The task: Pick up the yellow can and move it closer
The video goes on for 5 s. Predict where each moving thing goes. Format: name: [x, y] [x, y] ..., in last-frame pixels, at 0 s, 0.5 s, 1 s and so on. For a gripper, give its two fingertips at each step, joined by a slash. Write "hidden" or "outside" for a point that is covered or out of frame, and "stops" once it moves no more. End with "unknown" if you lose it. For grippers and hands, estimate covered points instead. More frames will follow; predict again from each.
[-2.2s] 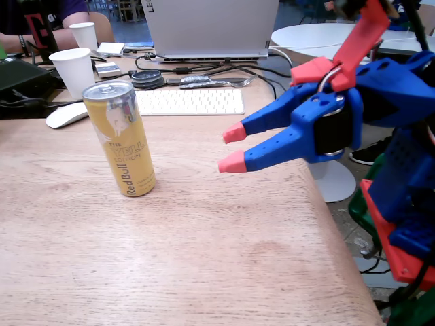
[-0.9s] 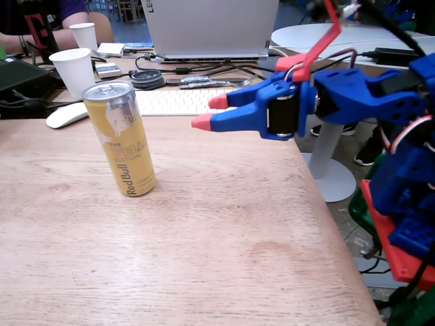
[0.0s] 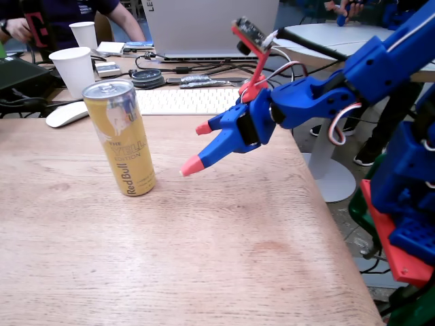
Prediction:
yellow Red Bull can: [122, 138] [122, 138] [122, 138] [118, 137] [108, 134] [104, 133] [100, 126] [94, 93] [180, 91] [235, 102] [252, 118]
gripper: [188, 138]/[211, 128] [144, 117]/[173, 109] [111, 114]/[142, 106] [93, 120]/[126, 109] [83, 124]/[100, 119] [84, 124]/[99, 119] [74, 117]/[91, 113] [63, 83]/[85, 81] [155, 81]/[165, 79] [201, 91]/[207, 88] [221, 111]/[225, 105]

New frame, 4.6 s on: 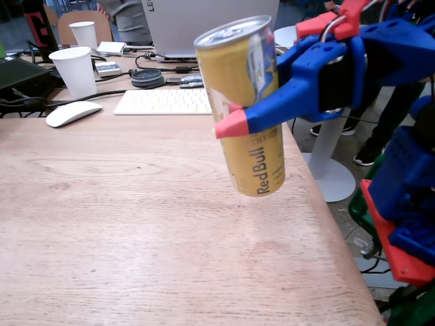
yellow Red Bull can: [245, 105] [254, 121] [260, 133] [260, 137] [260, 137] [260, 143] [262, 152] stops
gripper: [212, 101]/[217, 96] [221, 111]/[225, 105] [228, 128]/[233, 121] [228, 133]/[233, 125] [228, 133]/[233, 125] [228, 133]/[233, 125] [230, 147]/[235, 138] stops

